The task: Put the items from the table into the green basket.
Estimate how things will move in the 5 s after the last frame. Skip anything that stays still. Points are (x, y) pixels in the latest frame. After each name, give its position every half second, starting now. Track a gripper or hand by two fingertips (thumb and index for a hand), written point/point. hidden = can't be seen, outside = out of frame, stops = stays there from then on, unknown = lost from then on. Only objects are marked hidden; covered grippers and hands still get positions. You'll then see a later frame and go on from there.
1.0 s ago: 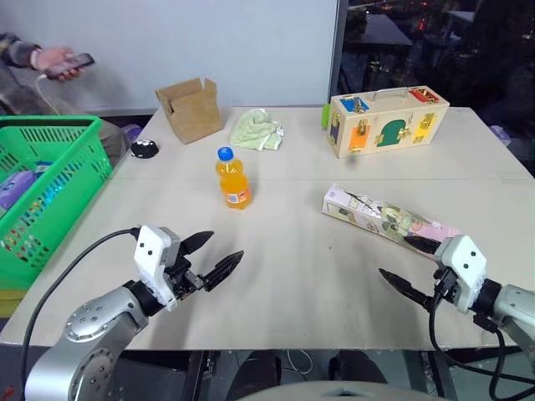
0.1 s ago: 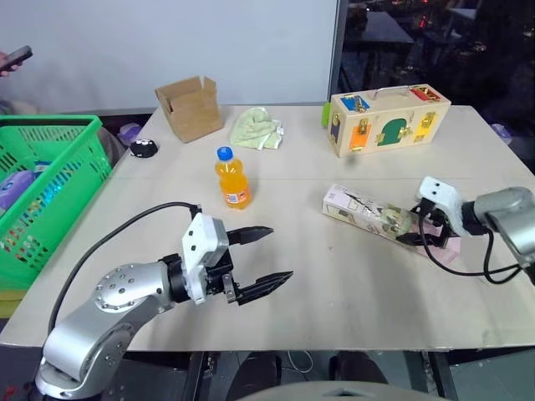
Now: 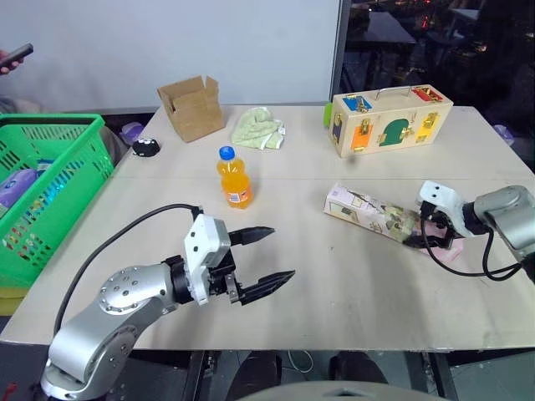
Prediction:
pink toy box: (393, 222) (393, 214) (314, 192) (229, 172) (134, 144) (3, 165) hidden hidden hidden hidden hidden
orange soda bottle: (235, 179) (237, 178) (237, 178) (237, 178) (237, 178) (257, 174) (246, 175) (235, 177) (221, 179) (221, 178) (146, 126)
black smartphone: (11, 58) (13, 52) (15, 53) (12, 53) (11, 53) (48, 38) (30, 41) (13, 45) hidden hidden hidden
left gripper: (275, 230)/(296, 271) (279, 217)/(304, 246) (299, 193)/(318, 207) (235, 171)/(261, 173) (152, 147)/(175, 145) outside outside outside (206, 179)/(233, 190) (211, 170)/(239, 177) (132, 122)/(171, 119)
right gripper: (411, 216)/(402, 242) (416, 221)/(407, 241) (343, 227)/(329, 250) (325, 208)/(313, 241) (311, 179)/(301, 224) (273, 135)/(258, 188) (289, 144)/(273, 195) (305, 152)/(289, 202) (323, 159)/(303, 207) (332, 164)/(310, 210) (304, 155)/(287, 207)
human hand: (8, 53)/(23, 60) (8, 49)/(25, 53) (9, 49)/(28, 53) (5, 50)/(25, 53) (3, 50)/(23, 55) (42, 31)/(61, 38) (26, 36)/(40, 44) (10, 42)/(19, 51) outside outside outside

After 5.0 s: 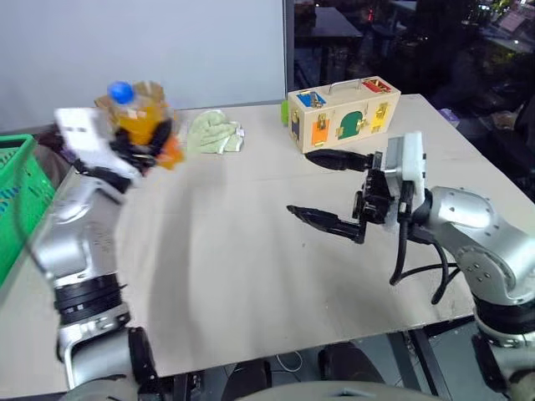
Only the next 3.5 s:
pink toy box: hidden hidden (10, 184) (14, 180) (23, 170) (22, 173) (13, 180) (5, 187)
orange soda bottle: (146, 126) (17, 129) hidden hidden hidden hidden hidden hidden
black smartphone: hidden (24, 47) (63, 38) (73, 37) (94, 33) (85, 34) (66, 35) (48, 39)
left gripper: (132, 122)/(171, 119) (2, 113)/(31, 105) outside outside outside outside outside outside
right gripper: (304, 155)/(287, 207) (272, 157)/(262, 214) (251, 156)/(246, 218) (247, 156)/(244, 220) (247, 156)/(244, 219) (255, 163)/(250, 223) (262, 170)/(256, 228) (272, 176)/(263, 232)
human hand: outside (18, 39)/(37, 47) (57, 31)/(76, 38) (66, 29)/(86, 37) (87, 26)/(106, 33) (79, 27)/(99, 34) (59, 28)/(80, 36) (43, 32)/(64, 40)

